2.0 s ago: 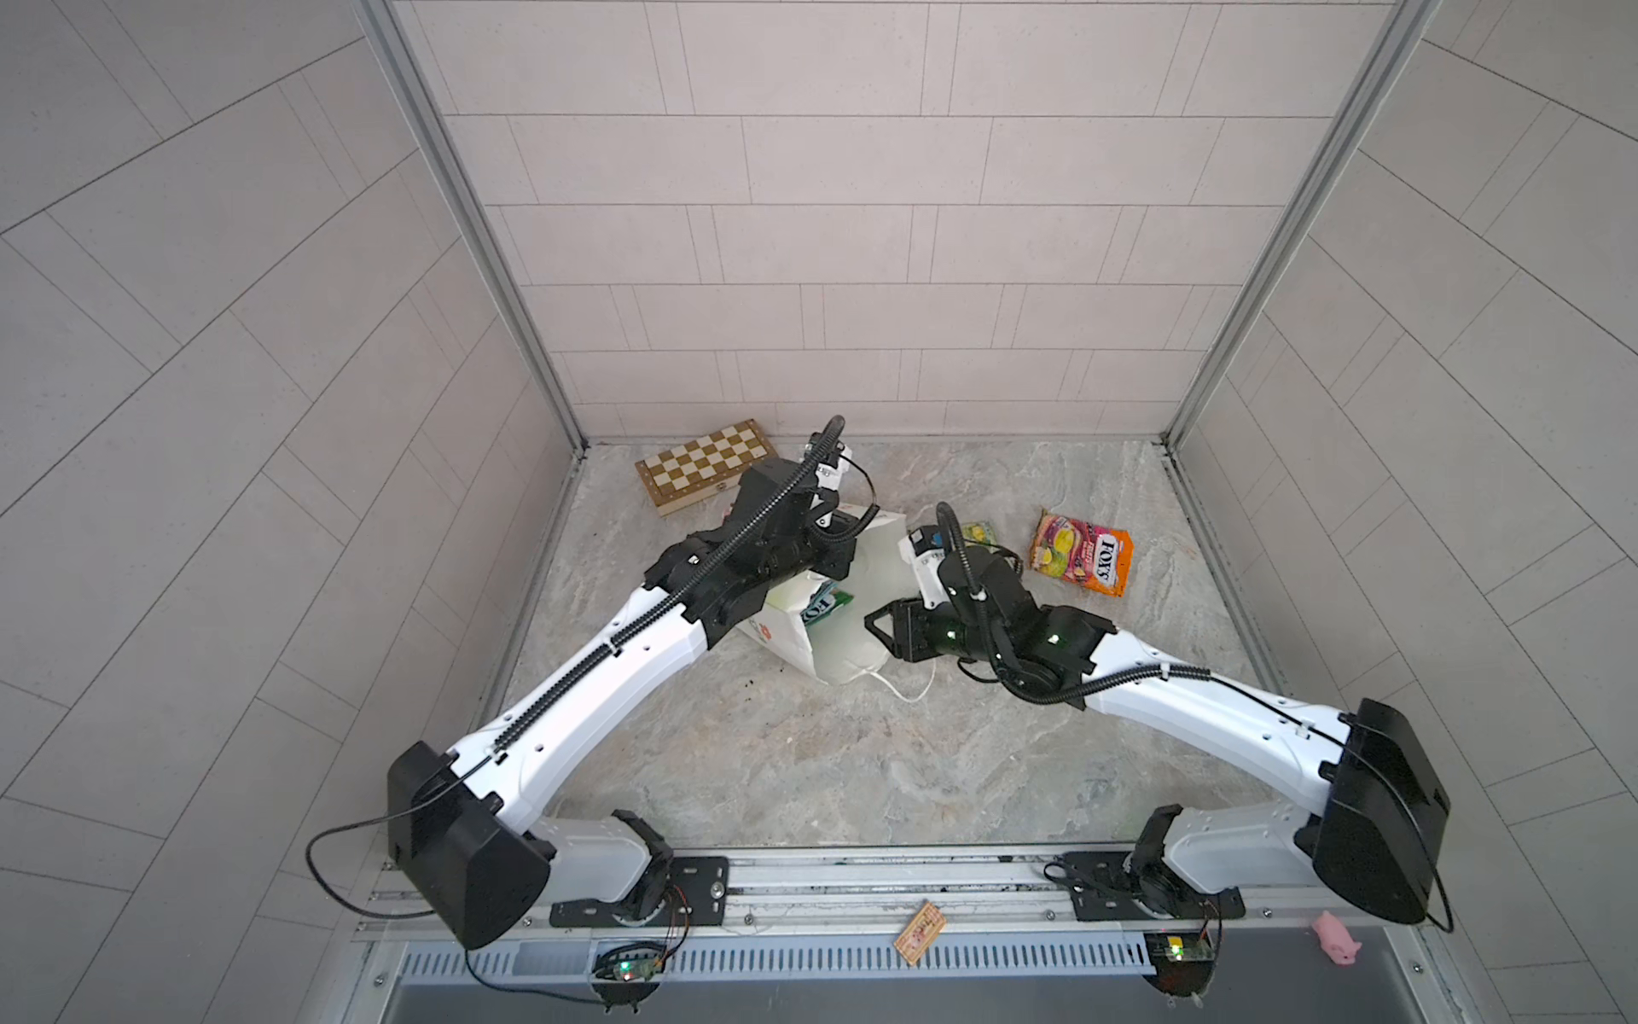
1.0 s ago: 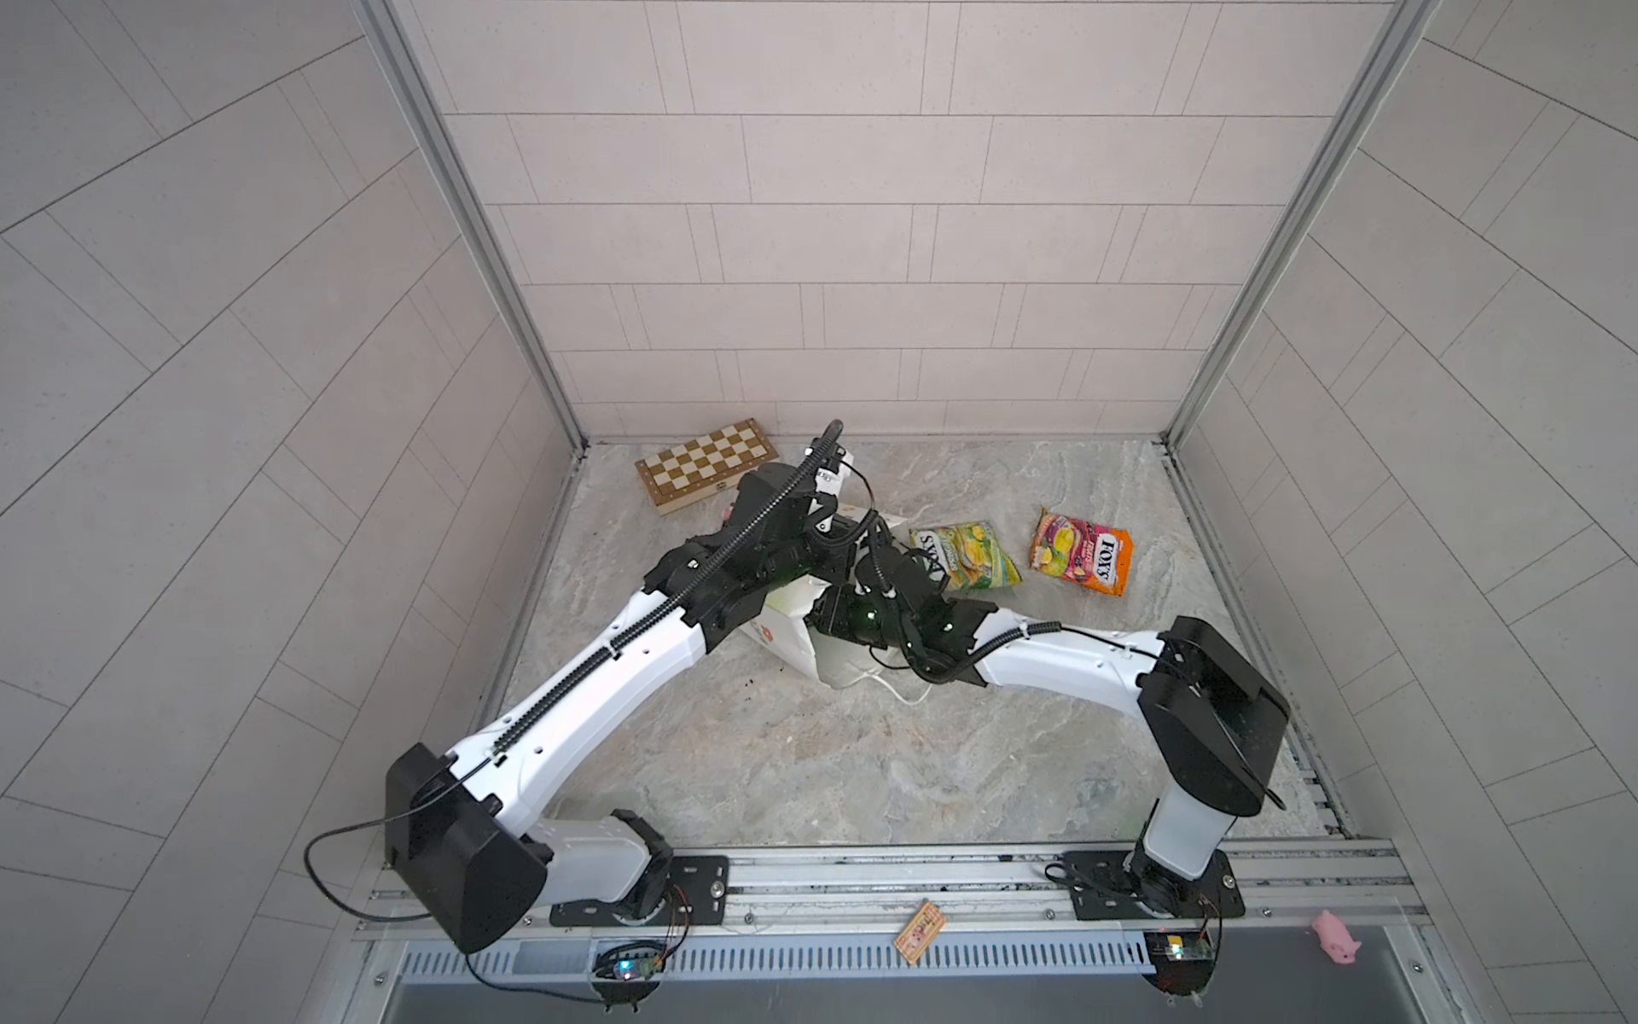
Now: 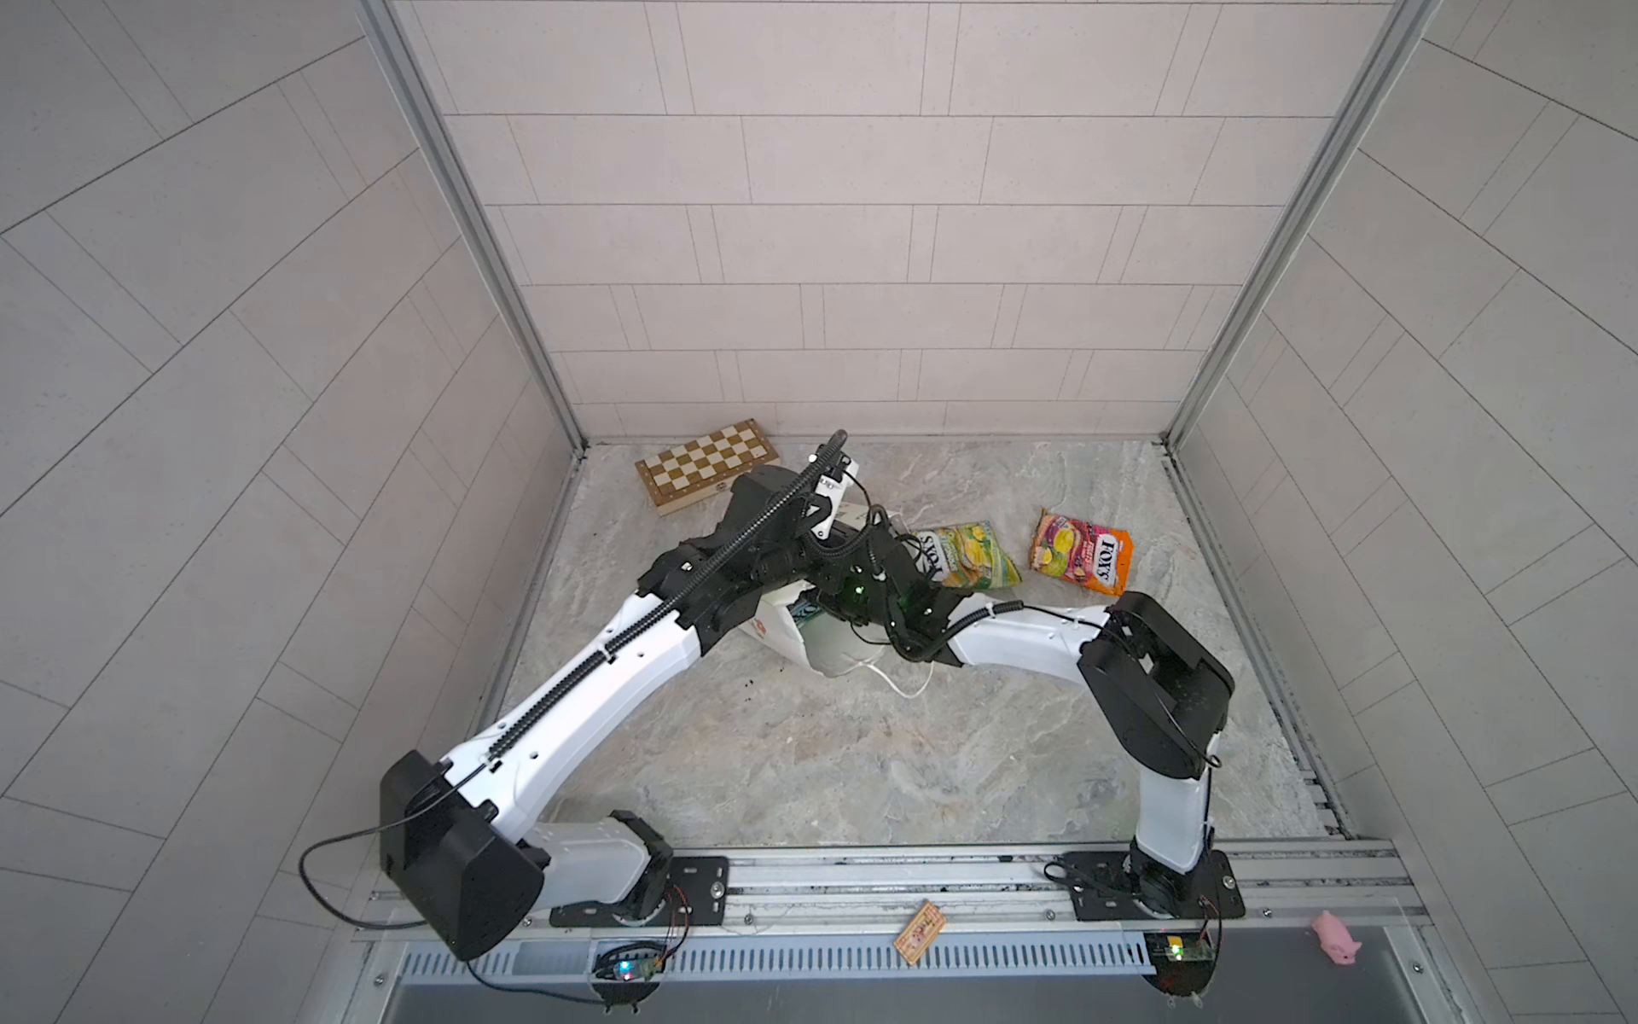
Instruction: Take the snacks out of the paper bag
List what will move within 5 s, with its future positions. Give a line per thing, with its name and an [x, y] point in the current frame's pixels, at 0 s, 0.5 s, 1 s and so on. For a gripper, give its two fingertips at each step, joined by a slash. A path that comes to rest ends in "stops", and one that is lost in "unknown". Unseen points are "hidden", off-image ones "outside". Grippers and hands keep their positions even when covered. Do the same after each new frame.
green Fox's candy packet: hidden hidden hidden [819, 596] [865, 586] [908, 578] [949, 570] [1030, 590] [976, 629] [991, 638] [992, 654]
right gripper: [796, 612]/[804, 591] [793, 604]/[799, 591] [804, 607]/[806, 599] [837, 602]/[840, 594] [888, 591]/[891, 583] [929, 573]/[932, 566] [967, 554]/[970, 547] [1020, 572]/[1023, 564] [985, 602]/[987, 594] [989, 614]/[992, 607] [1014, 627]/[1017, 617]

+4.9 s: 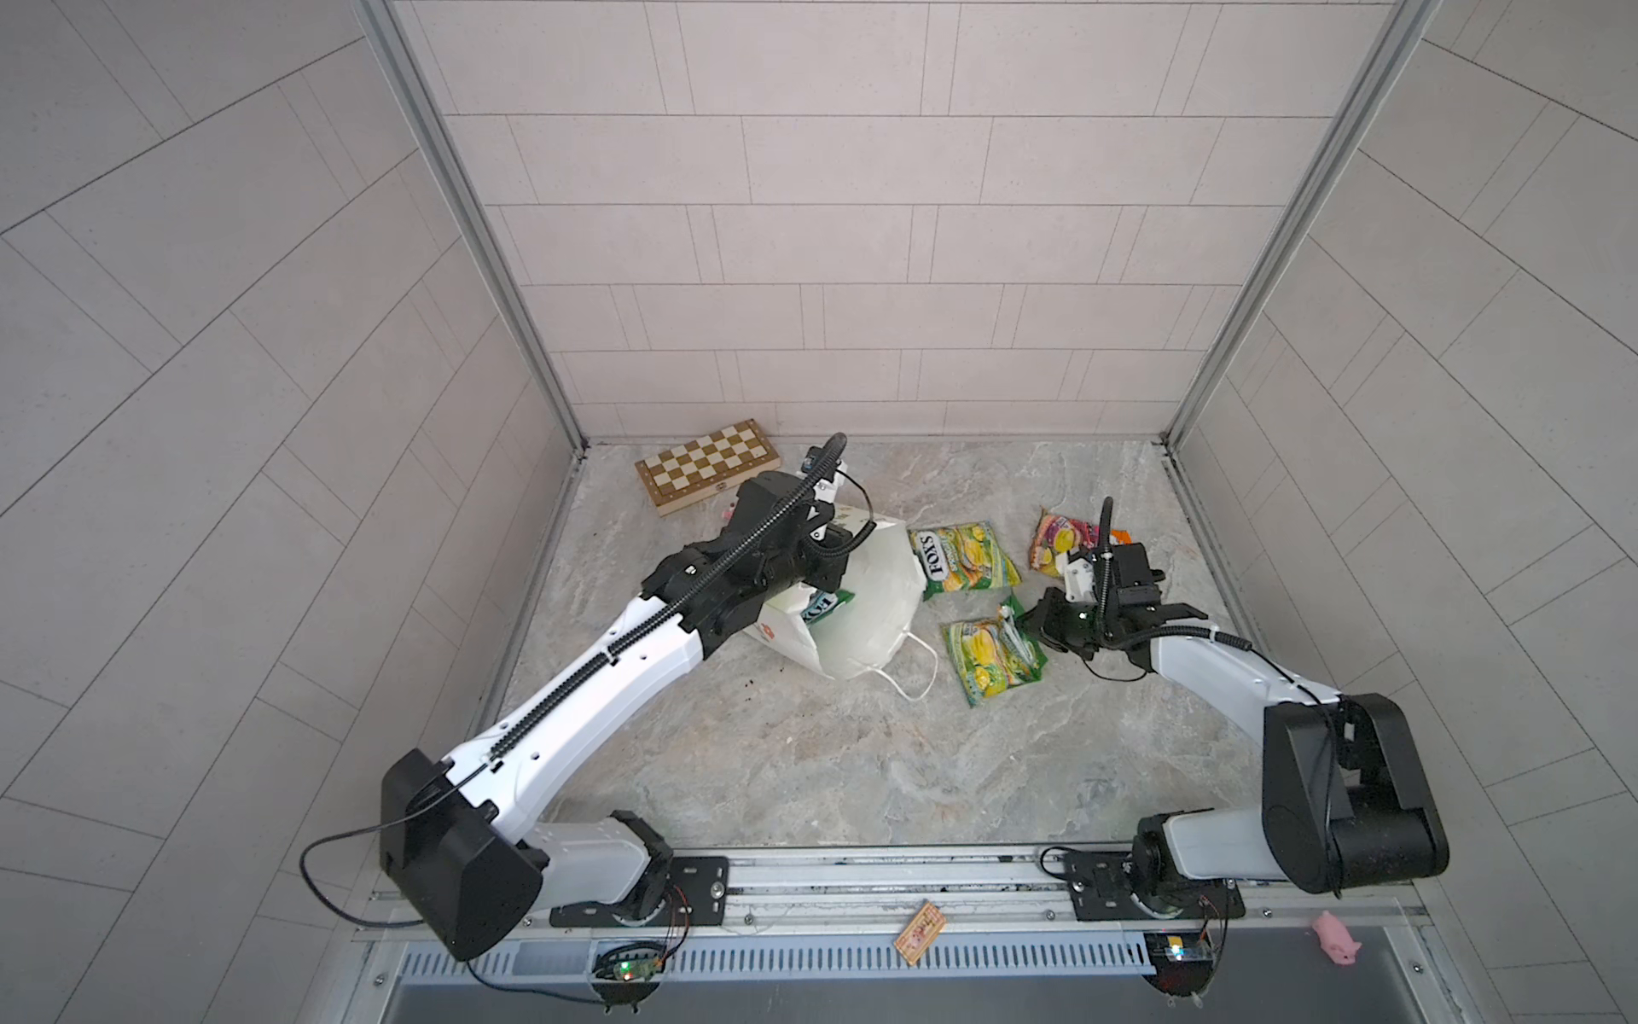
right gripper: [1014, 625]/[1016, 617] [1016, 637]/[1019, 620] [994, 597]/[1000, 584] [891, 639]/[896, 622] [831, 647]/[836, 629] [810, 630]/[815, 613] [800, 616]/[805, 599] [796, 608]/[802, 592] [800, 607]/[803, 598] [826, 607]/[828, 599] [858, 596]/[861, 589]

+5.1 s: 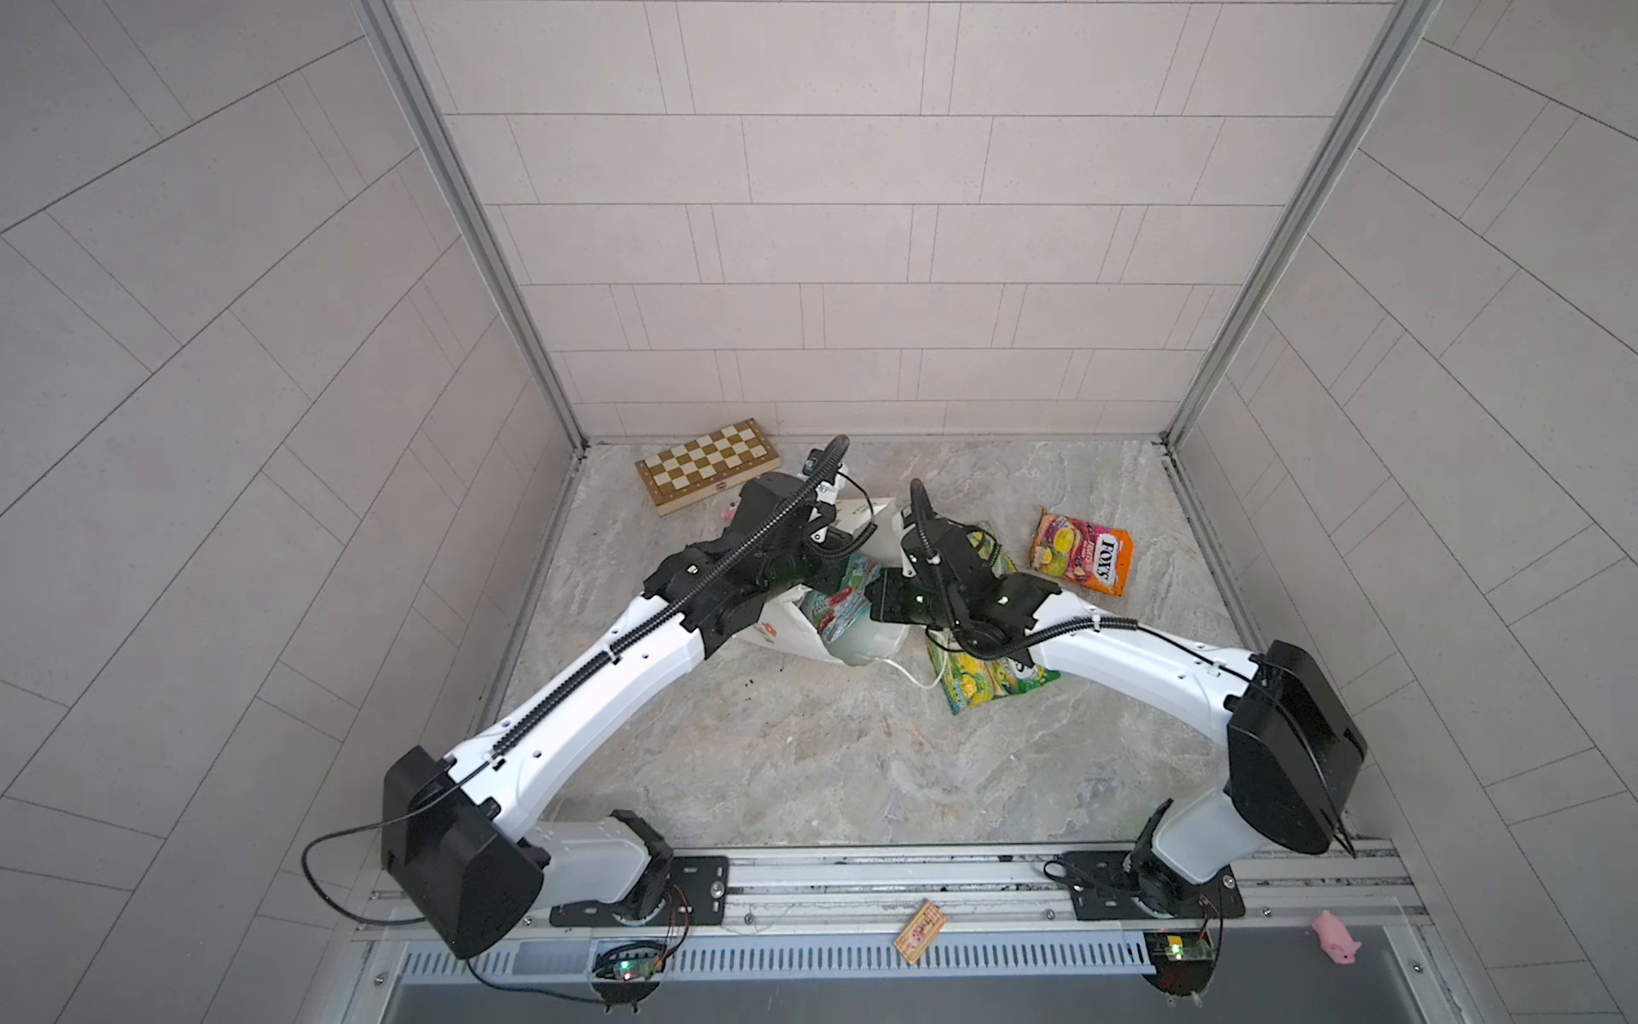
teal Fox's candy packet: [837, 596] [868, 594] [913, 583] [985, 575] [1074, 584] [1080, 610] [1085, 621] [1100, 655] stops
right gripper: [865, 594]/[868, 586] [901, 581]/[904, 573] [932, 567]/[935, 559] [1002, 556]/[1004, 548] [1086, 565]/[1089, 558] [1090, 590]/[1093, 582] [1105, 606]/[1107, 596] [1125, 619]/[1127, 596] [1040, 606]/[1044, 590] [929, 604]/[936, 591] [883, 620]/[890, 607]

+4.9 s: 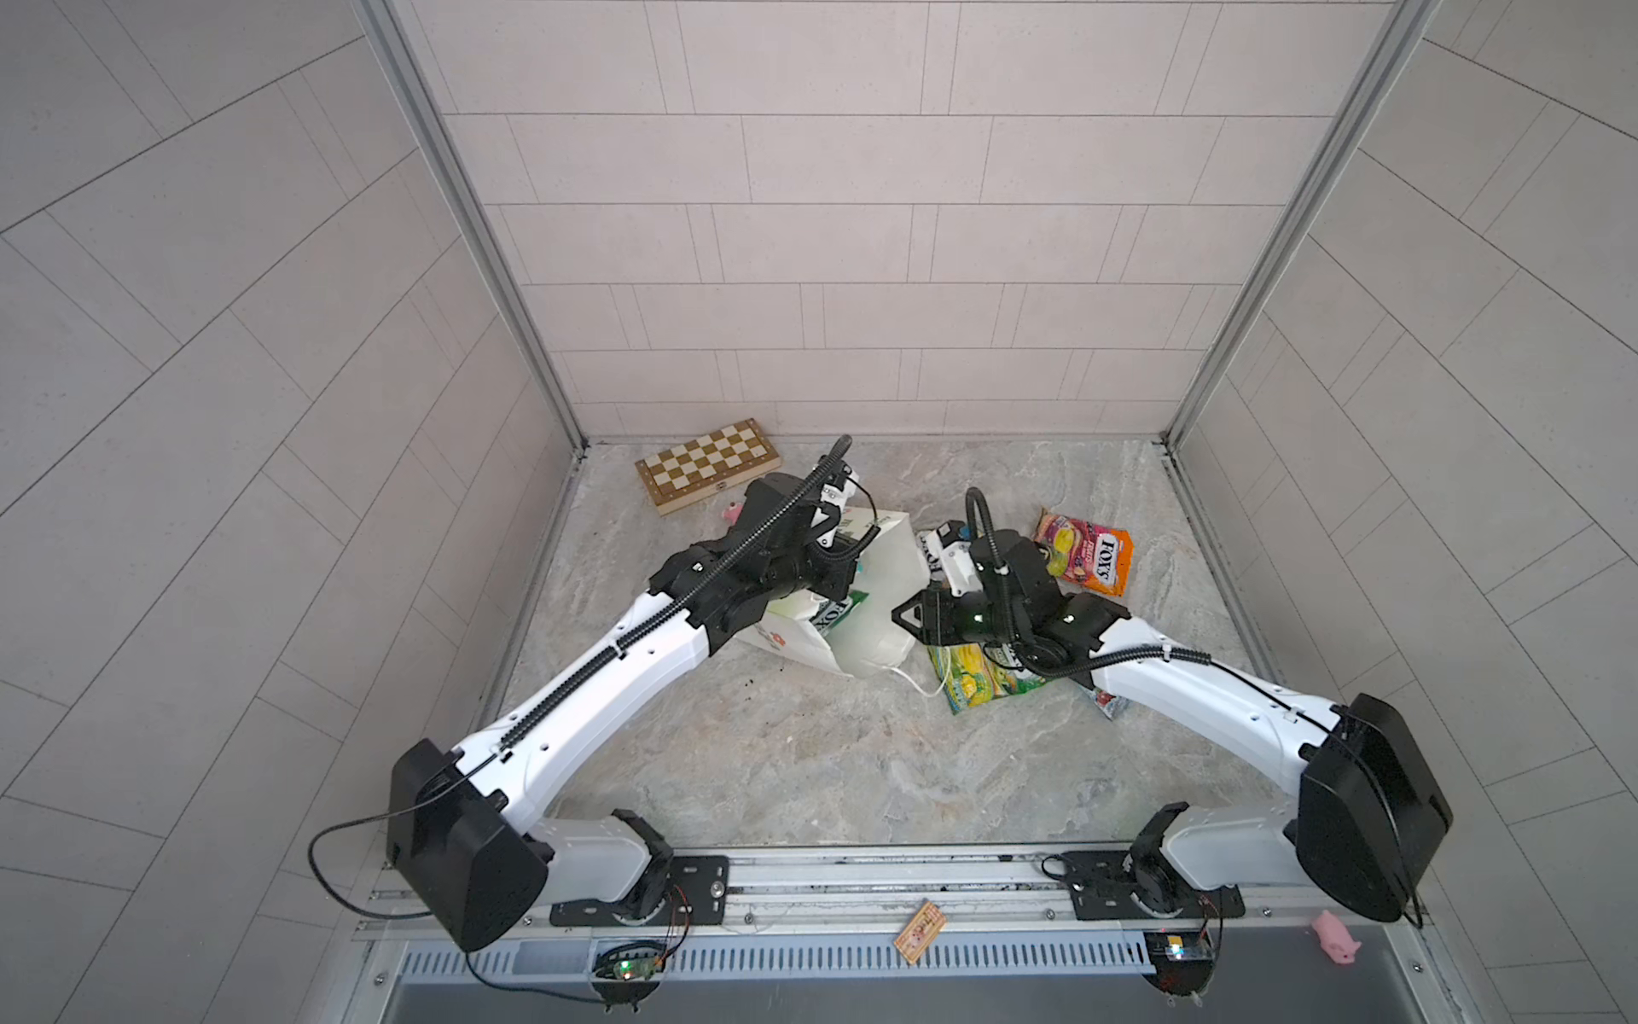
white paper bag: [829, 594] [827, 596] [825, 596] [820, 593] [809, 591] [802, 595] [803, 598] [804, 602] stops
green Fox's candy packet: [816, 596] [816, 598] [815, 599] [814, 599] hidden [824, 602] [843, 602] [860, 607] [853, 633] [847, 648] [847, 646]
right gripper: [891, 617]/[898, 604] [852, 633]/[858, 617] [829, 632]/[834, 614] [822, 621]/[827, 604] [822, 613]/[827, 598] [828, 608]/[831, 599] [858, 598]/[861, 590] [884, 595]/[887, 588] [876, 617]/[878, 610] [869, 635]/[874, 622] [870, 637]/[875, 624]

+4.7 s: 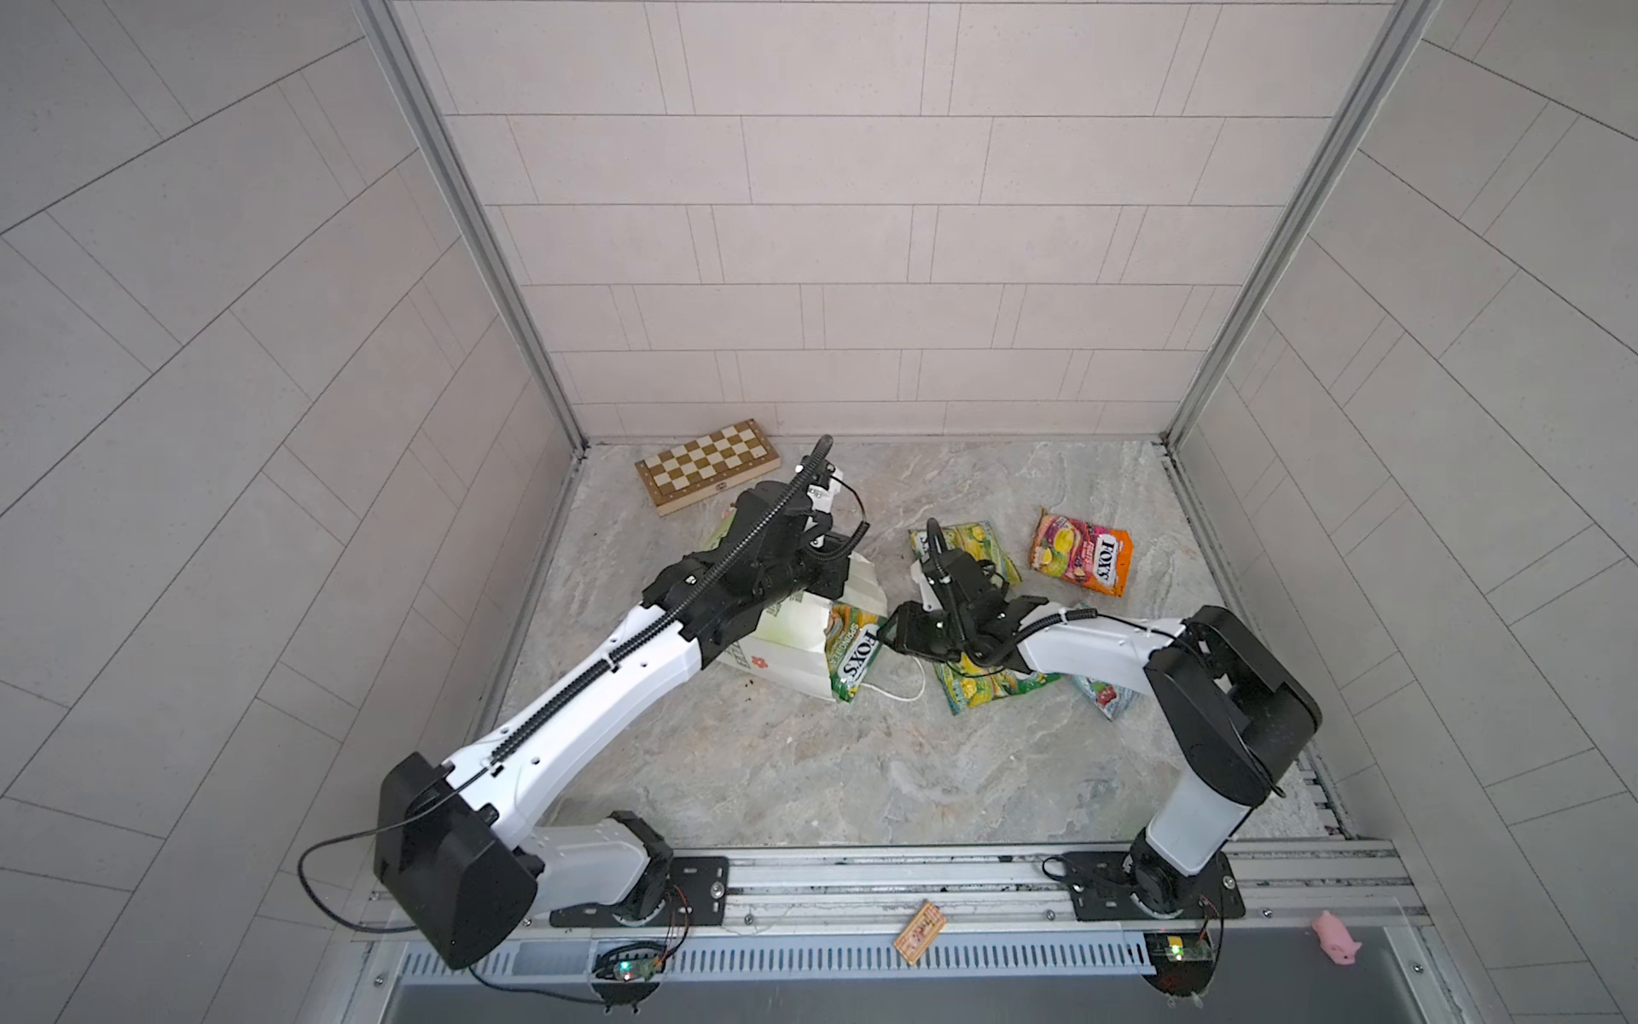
green Fox's candy packet: [847, 648] [846, 645] [845, 643] [845, 640] [895, 603] [964, 547] [894, 540] [875, 552] [888, 567] stops
left gripper: [847, 548]/[855, 543] [845, 549]/[852, 544] [842, 550]/[850, 544] [839, 550]/[847, 545] [817, 548]/[825, 543] [805, 548]/[813, 543] [796, 553]/[804, 548] [796, 553]/[804, 548] [799, 551]/[806, 546] [806, 541]/[814, 536] [806, 530]/[814, 525]
right gripper: [873, 637]/[878, 622] [868, 637]/[873, 625] [864, 637]/[868, 627] [860, 637]/[863, 630] [911, 596]/[914, 588] [972, 533]/[975, 526] [903, 518]/[906, 510] [883, 532]/[886, 524] [901, 545]/[904, 534] [898, 561]/[904, 547] [845, 632]/[852, 618]

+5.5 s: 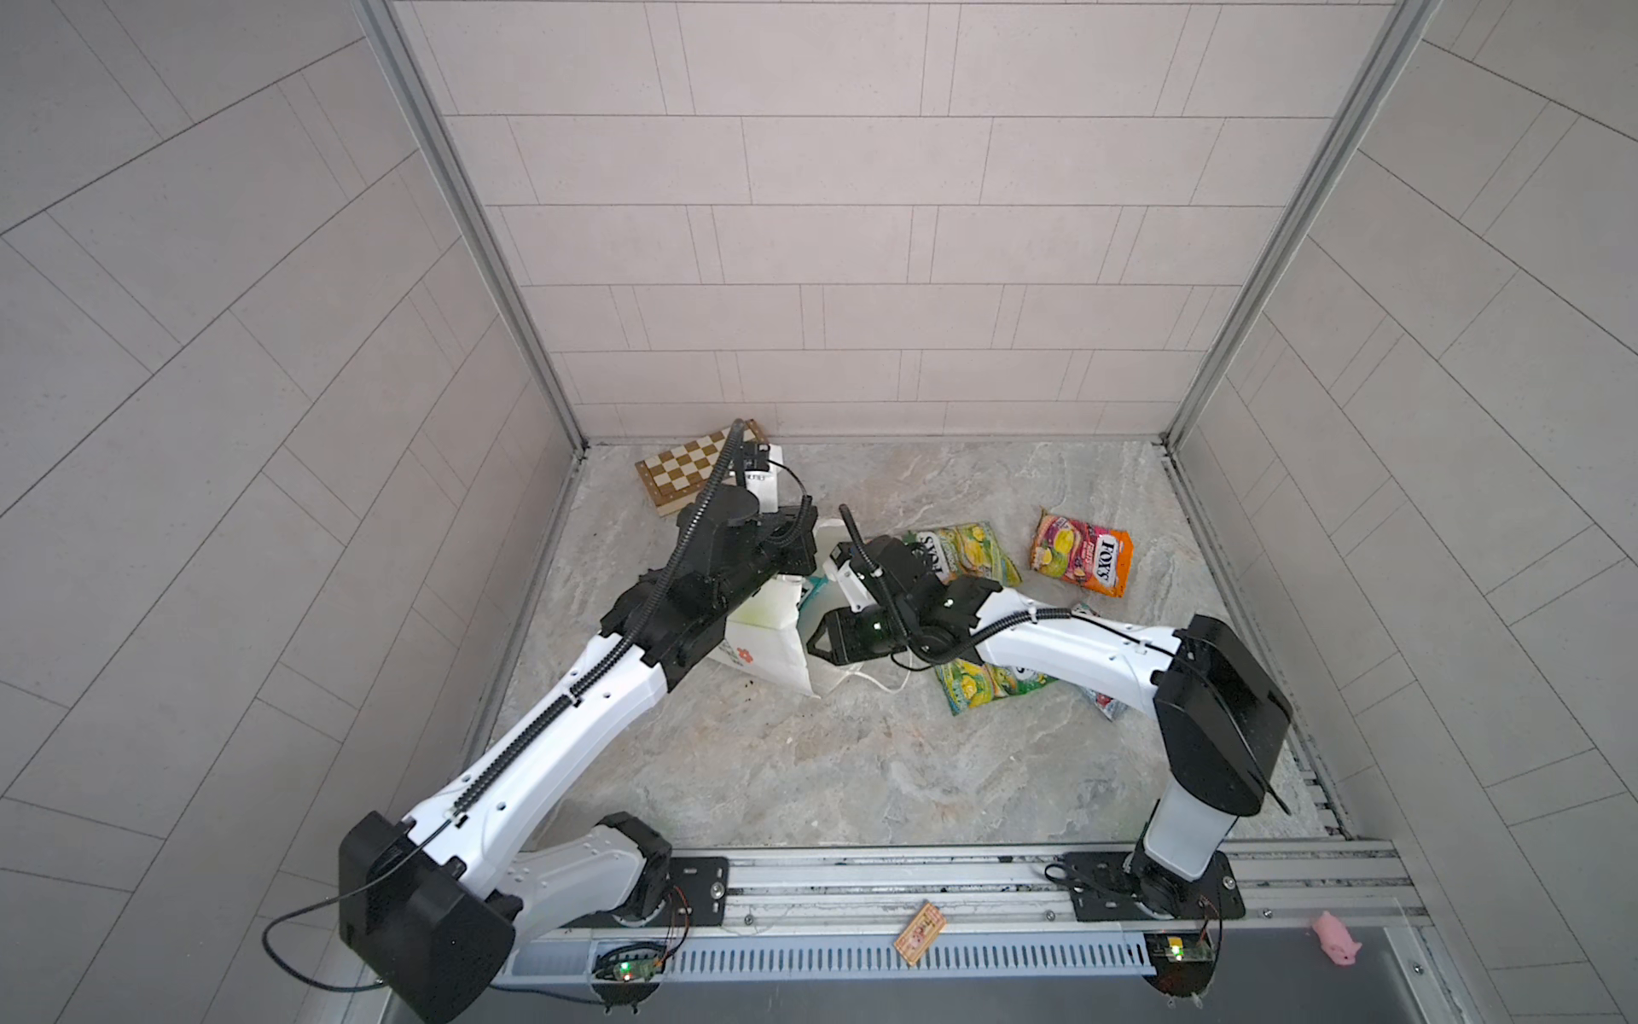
white paper bag: [788, 607] [786, 604] [782, 601] [776, 596] [775, 596] [775, 594] [775, 584] stops
teal Fox's candy packet: [788, 596] [788, 596] hidden hidden hidden [801, 599] [842, 584] [907, 588] [972, 592] [958, 617] [905, 647]
left gripper: [806, 530]/[814, 525] [804, 530]/[811, 525] [802, 528]/[810, 523] [800, 526]/[807, 521] [793, 525]/[801, 520] [783, 525]/[791, 520] [781, 525]/[788, 520] [768, 524]/[776, 519] [755, 523]/[763, 518] stops
right gripper: [806, 650]/[811, 632] [790, 629]/[796, 611] [789, 619]/[793, 604] [790, 610]/[793, 599] [788, 607]/[791, 599] [801, 607]/[804, 599] [837, 589]/[839, 581] [898, 591]/[900, 583] [958, 593]/[961, 585] [952, 616]/[955, 607] [915, 649]/[918, 638]

